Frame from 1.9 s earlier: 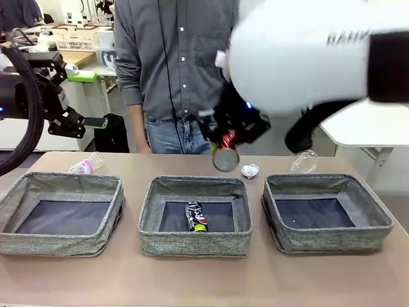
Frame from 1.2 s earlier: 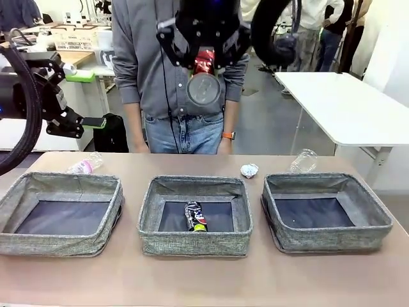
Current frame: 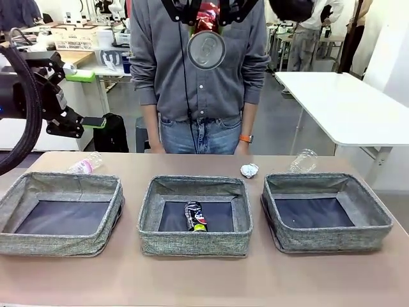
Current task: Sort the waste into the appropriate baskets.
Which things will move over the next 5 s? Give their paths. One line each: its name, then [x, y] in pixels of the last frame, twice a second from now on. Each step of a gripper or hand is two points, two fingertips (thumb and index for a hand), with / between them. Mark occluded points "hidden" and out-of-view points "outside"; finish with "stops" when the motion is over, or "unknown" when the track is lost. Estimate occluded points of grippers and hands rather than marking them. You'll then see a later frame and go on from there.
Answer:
crushed red soda can: [206, 36] [206, 36] [206, 36] [206, 36] [206, 36] [206, 36] [205, 53] [197, 136] [201, 188] [201, 198] [202, 203]
hand on the right: [233, 162]/[236, 171] [233, 162]/[236, 171] [234, 155]/[238, 164] [218, 148]/[225, 158] [202, 144]/[215, 163] [193, 140]/[210, 164] [194, 138]/[211, 162] [195, 138]/[210, 161] outside outside outside
robot's right gripper: [214, 44]/[194, 43] [214, 44]/[194, 43] [214, 44]/[194, 43] [214, 44]/[194, 43] [214, 44]/[194, 43] [214, 44]/[194, 43] [213, 46]/[194, 45] [200, 142]/[187, 142] [202, 193]/[190, 193] [203, 192]/[188, 193] [207, 187]/[181, 188]

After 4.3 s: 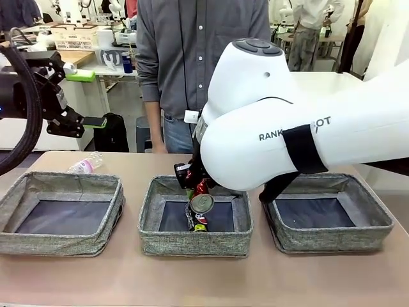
crushed red soda can: [201, 196] [201, 201] [202, 206] [203, 211] [204, 216] [205, 222] [206, 227] stops
crushed black Pepsi can: [196, 217] [195, 216] [194, 214] [193, 213] [192, 211] [191, 210] stops
hand on the left: [168, 161]/[164, 169] [165, 161]/[161, 169] [162, 161]/[158, 169] [159, 162]/[155, 170] [157, 162]/[152, 170] [154, 163]/[149, 170] [151, 163]/[146, 171] [158, 163]/[154, 171] [168, 163]/[164, 171] stops
robot's right gripper: [201, 193]/[189, 194] [209, 188]/[180, 189] [213, 186]/[179, 186] [214, 184]/[179, 184] [211, 174]/[175, 164] [211, 174]/[175, 164] [207, 172]/[171, 155] [226, 150]/[203, 118] [254, 133]/[251, 87] stops

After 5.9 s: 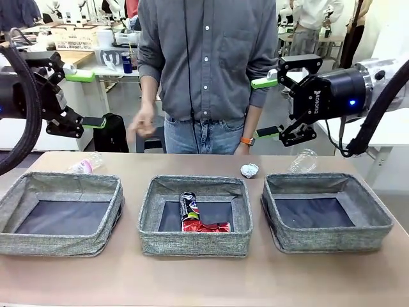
hand on the left: [142, 133]/[130, 145] [126, 140]/[106, 150] [125, 141]/[105, 149] [126, 141]/[105, 149] [126, 141]/[105, 149] [126, 141]/[105, 149] [127, 141]/[106, 149] [127, 142]/[107, 150] [128, 144]/[108, 152] stops
robot's left gripper: [96, 78]/[106, 120] [96, 78]/[106, 120] [107, 104]/[99, 132] [77, 140]/[49, 142] [57, 144]/[23, 140] [65, 146]/[34, 141] [79, 147]/[55, 140] [86, 159]/[63, 153] [91, 172]/[69, 166] [84, 173]/[77, 172] [81, 172]/[80, 172]

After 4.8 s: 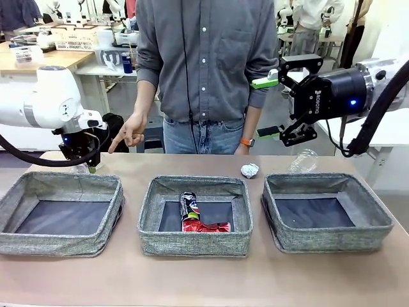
plastic bottle with pink label and blue cap: [83, 166] [82, 165] [74, 161] [57, 151] [55, 143] [79, 138] [108, 119] [141, 89] [175, 60] [189, 47] [190, 45]
hand on the left: [130, 145]/[109, 153] [130, 144]/[110, 152] [132, 143]/[111, 151] [146, 154]/[135, 163] [153, 161]/[149, 170] [151, 163]/[147, 170] [155, 163]/[151, 170] [163, 162]/[159, 170] [172, 161]/[168, 169] [172, 160]/[169, 169] [168, 160]/[164, 169]
hand on the right: [232, 164]/[236, 172] [231, 164]/[235, 172] [231, 163]/[235, 171] [222, 162]/[226, 171] [217, 161]/[221, 170] [217, 160]/[221, 169] [222, 161]/[226, 169] [231, 162]/[234, 171] [239, 163]/[243, 172] [239, 163]/[242, 172] [232, 162]/[236, 171]
robot's left gripper: [88, 174]/[74, 170] [83, 171]/[77, 170] [74, 164]/[68, 163] [52, 134]/[44, 135] [58, 150]/[49, 153] [68, 146]/[59, 149] [157, 124]/[146, 127] [197, 86]/[186, 91] [197, 61]/[186, 65] [203, 47]/[191, 51] [202, 47]/[190, 51]
robot's right gripper: [257, 134]/[252, 88] [257, 134]/[252, 88] [257, 134]/[252, 88] [257, 133]/[252, 87] [257, 133]/[252, 87] [266, 125]/[259, 80] [372, 121]/[364, 80] [365, 146]/[356, 107] [371, 139]/[363, 100] stops

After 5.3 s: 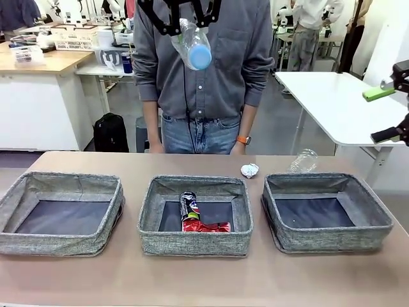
plastic bottle with pink label and blue cap: [191, 44] [191, 44] [191, 44] [191, 44] [172, 57] [112, 115] [58, 178] [49, 182] [56, 192] [61, 203] [53, 211]
hand on the left: [166, 160]/[162, 169] [172, 148]/[171, 158] [155, 138]/[146, 148] [116, 148]/[90, 159] [116, 147]/[91, 158] [117, 147]/[93, 158] [117, 147]/[95, 160] [119, 148]/[97, 160] [119, 148]/[96, 160] [120, 149]/[98, 161] [144, 144]/[138, 152]
robot's left gripper: [202, 47]/[190, 51] [202, 47]/[190, 51] [202, 47]/[190, 51] [202, 47]/[190, 51] [197, 51]/[185, 54] [117, 123]/[106, 122] [68, 186]/[57, 188] [56, 184]/[45, 188] [64, 177]/[40, 186] [67, 175]/[33, 187] [72, 169]/[31, 184]

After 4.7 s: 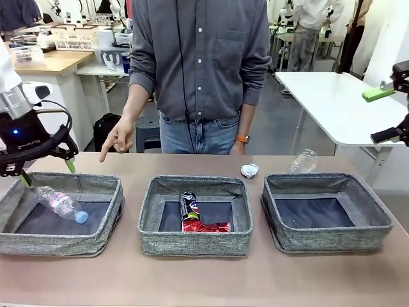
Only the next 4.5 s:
plastic bottle with pink label and blue cap: [61, 203] [49, 217] stops
hand on the left: [122, 150]/[101, 161] [159, 141]/[163, 146] [151, 161]/[147, 169] [149, 162]/[145, 171] [147, 163]/[143, 172] [156, 163]/[152, 172] [162, 162]/[158, 171] stops
hand on the right: [228, 161]/[232, 170] [223, 162]/[227, 171] [213, 161]/[217, 170] [215, 163]/[219, 171] [217, 164]/[221, 172] [225, 165]/[229, 173] [228, 159]/[231, 168] [220, 134]/[221, 143] [239, 135]/[248, 146] [258, 137]/[276, 149]
robot's left gripper: [69, 173]/[29, 187] [73, 168]/[32, 182] [92, 148]/[54, 166] [128, 81]/[108, 116] [106, 73]/[101, 118] [103, 81]/[98, 124] stops

